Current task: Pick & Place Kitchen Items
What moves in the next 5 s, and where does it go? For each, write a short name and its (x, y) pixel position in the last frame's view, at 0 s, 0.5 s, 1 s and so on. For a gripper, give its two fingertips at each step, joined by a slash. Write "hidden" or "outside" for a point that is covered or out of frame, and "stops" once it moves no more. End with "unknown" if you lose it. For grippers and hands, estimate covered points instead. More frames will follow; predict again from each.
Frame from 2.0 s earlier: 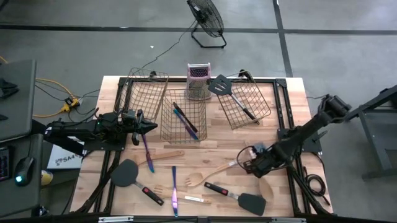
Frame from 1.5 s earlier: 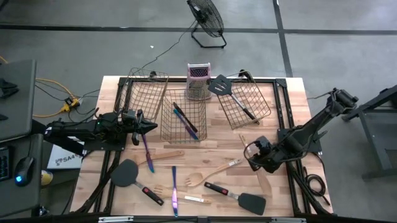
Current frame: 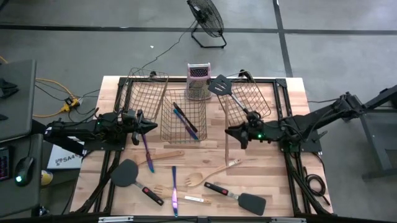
wooden spoon: (226, 133) (224, 121) (215, 118) (214, 124) (214, 125) (212, 123) (212, 123) (212, 124) (209, 120) (193, 105) (160, 86)
robot's left gripper: (157, 126)/(157, 126) (155, 112)/(154, 117) (185, 105)/(185, 113) (211, 109)/(212, 118) (216, 108)/(217, 117) (220, 110)/(221, 118) (220, 112)/(220, 117) (220, 114)/(220, 117) (219, 114)/(220, 117) (199, 95)/(201, 98) (158, 68)/(161, 69)
robot's right gripper: (225, 130)/(226, 129) (223, 121)/(223, 119) (214, 120)/(214, 118) (213, 125)/(213, 123) (214, 128)/(213, 125) (211, 127)/(211, 124) (211, 126)/(211, 124) (211, 126)/(211, 123) (214, 133)/(213, 127) (223, 133)/(223, 127) (224, 127)/(225, 122)

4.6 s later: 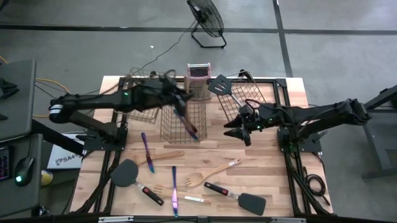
wooden spoon: (187, 101) (153, 82) (138, 78) (141, 85) (143, 93) (144, 95) stops
robot's left gripper: (191, 89)/(193, 92) (153, 66)/(157, 68) (137, 63)/(141, 64) (141, 67)/(145, 68) (141, 77)/(144, 77) (139, 80)/(142, 79) (138, 82)/(141, 81) (139, 85)/(142, 84) (140, 86)/(143, 86) (138, 86)/(144, 86) (135, 80)/(144, 80)
robot's right gripper: (224, 133)/(224, 127) (223, 126)/(225, 120) (224, 118)/(227, 113) (224, 116)/(227, 112) (226, 117)/(230, 114) stops

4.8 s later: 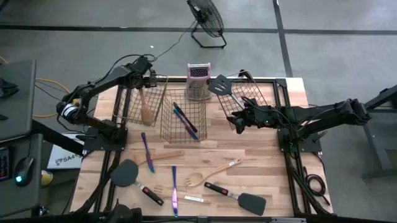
robot's left gripper: (137, 83)/(145, 83) (136, 77)/(144, 78) (147, 86)/(154, 89) (155, 113)/(159, 120) (146, 129)/(152, 132) (142, 133)/(151, 134) (139, 133)/(148, 134) stops
robot's right gripper: (227, 118)/(231, 114) (227, 119)/(231, 115) (227, 120)/(231, 116) (226, 122)/(230, 118) (226, 122)/(230, 118) (226, 122)/(230, 118) (245, 125)/(249, 120) (245, 140)/(247, 134) (247, 138)/(247, 133) (253, 128)/(253, 123) (254, 127)/(255, 122)

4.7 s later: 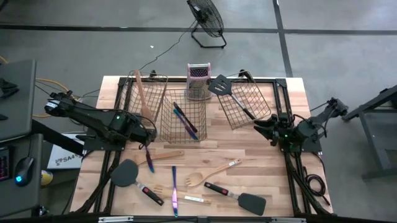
robot's left gripper: (137, 135)/(146, 136) (137, 136)/(146, 136) (137, 135)/(146, 136) (137, 135)/(146, 135) (138, 135)/(146, 135) (138, 135)/(146, 135) (140, 135)/(149, 135) (140, 136)/(149, 136) (142, 139)/(151, 139) (143, 146)/(151, 144) (143, 146)/(151, 144)
robot's right gripper: (254, 126)/(254, 122) (253, 129)/(254, 123) (253, 132)/(254, 124) (253, 130)/(254, 123) (254, 131)/(254, 124) (253, 135)/(252, 127) (252, 137)/(250, 129) stops

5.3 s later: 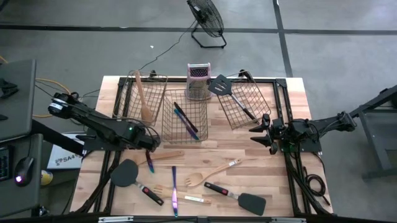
iridescent table knife: (148, 153) (148, 153) (148, 153) (147, 153) (146, 154) (145, 154) (145, 154) (145, 154) (145, 159) (148, 165) (156, 170)
robot's left gripper: (141, 145)/(149, 145) (140, 146)/(149, 146) (141, 149)/(149, 148) (144, 149)/(148, 149) (145, 149)/(147, 149) (145, 149)/(147, 149) (145, 149)/(146, 149) (146, 148)/(147, 148) (148, 154)/(149, 154) (152, 163)/(153, 163) (160, 170)/(160, 170)

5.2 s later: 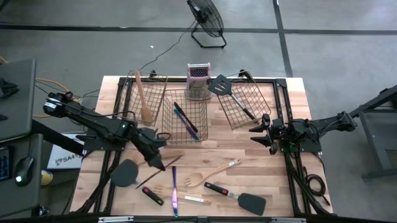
iridescent table knife: (159, 172) (170, 157) (181, 142) (181, 123) (185, 115) (184, 114) (182, 114) (186, 121) (189, 124) (192, 127) (194, 127)
robot's left gripper: (165, 170)/(165, 170) (176, 161)/(176, 162) (184, 143)/(184, 144) (182, 118)/(182, 119) (186, 110)/(187, 111) (186, 108)/(186, 109) (187, 106)/(187, 107) (186, 112)/(186, 113) (186, 113)/(185, 114) (187, 120)/(186, 120) (187, 122)/(186, 122)

